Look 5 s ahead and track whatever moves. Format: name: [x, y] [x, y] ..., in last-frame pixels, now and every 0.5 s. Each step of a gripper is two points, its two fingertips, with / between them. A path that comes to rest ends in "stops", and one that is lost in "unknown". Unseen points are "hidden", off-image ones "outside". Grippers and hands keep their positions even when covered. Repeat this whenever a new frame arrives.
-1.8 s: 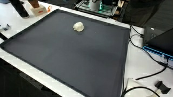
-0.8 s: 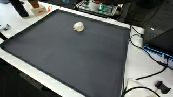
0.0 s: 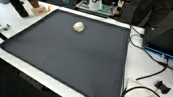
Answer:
teal measuring scoop: [66, 1] [66, 1] [66, 1] [66, 2] [66, 4] [73, 8] [77, 12] [80, 17] [77, 22] [77, 23] [76, 22]
gripper: outside outside outside outside outside [66, 3]/outside [73, 6]/outside [73, 15]/[76, 9] [71, 19]/[74, 14] [71, 21]/[74, 16] [70, 19]/[74, 14]

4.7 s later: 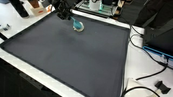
teal measuring scoop: [77, 24] [76, 21] [75, 18] [73, 13] [72, 10] [72, 9] [71, 8] [70, 8] [66, 8] [64, 8] [62, 8]
gripper: [71, 20]/[74, 16] [70, 18]/[74, 13] [69, 13]/[73, 9] [67, 7]/[72, 4] [67, 2]/[73, 0] outside outside outside outside/[69, 2] [62, 0]/[66, 5] [61, 2]/[65, 8]

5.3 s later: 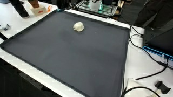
teal measuring scoop: [61, 9] [59, 9] [58, 11] [58, 11] [57, 9] [57, 6] [58, 3] [62, 2] [67, 1] [70, 1] [71, 1]
gripper: [61, 3]/[64, 9] [60, 4]/[63, 11] [59, 6]/[62, 13] [59, 7]/[62, 13] [59, 5]/[62, 11] outside/[62, 6] outside/[65, 0] outside outside outside outside

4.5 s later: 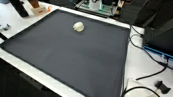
teal measuring scoop: [70, 1] [71, 1] [71, 1] [71, 1] [72, 1] [74, 2] [77, 4] [78, 6] [78, 11] [77, 15] [76, 19]
gripper: outside outside outside outside outside outside outside [73, 1]/outside [72, 7]/[75, 2] [72, 12]/[74, 7] [71, 17]/[72, 12]

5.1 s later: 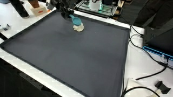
teal measuring scoop: [76, 20] [76, 22] [76, 23] [76, 23] [75, 23] [75, 23] [75, 23] [75, 23] [75, 21] [74, 17] [73, 12]
gripper: [71, 18]/[72, 14] [71, 20]/[72, 16] [71, 21]/[71, 17] [70, 21]/[71, 17] [70, 21]/[71, 18] [70, 21]/[71, 18] [70, 21]/[71, 18] [70, 21]/[71, 18] [70, 19]/[71, 16] [68, 14]/[71, 11] [67, 5]/[72, 2]

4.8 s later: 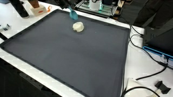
teal measuring scoop: [73, 14] [72, 9] [70, 4] [68, 3] [67, 2] [67, 2] [61, 3] [56, 4] [56, 6] [58, 9] [60, 13]
gripper: [67, 9]/[71, 6] outside outside outside outside outside outside outside outside/[59, 4] [60, 5]/[62, 11] [63, 10]/[65, 16]

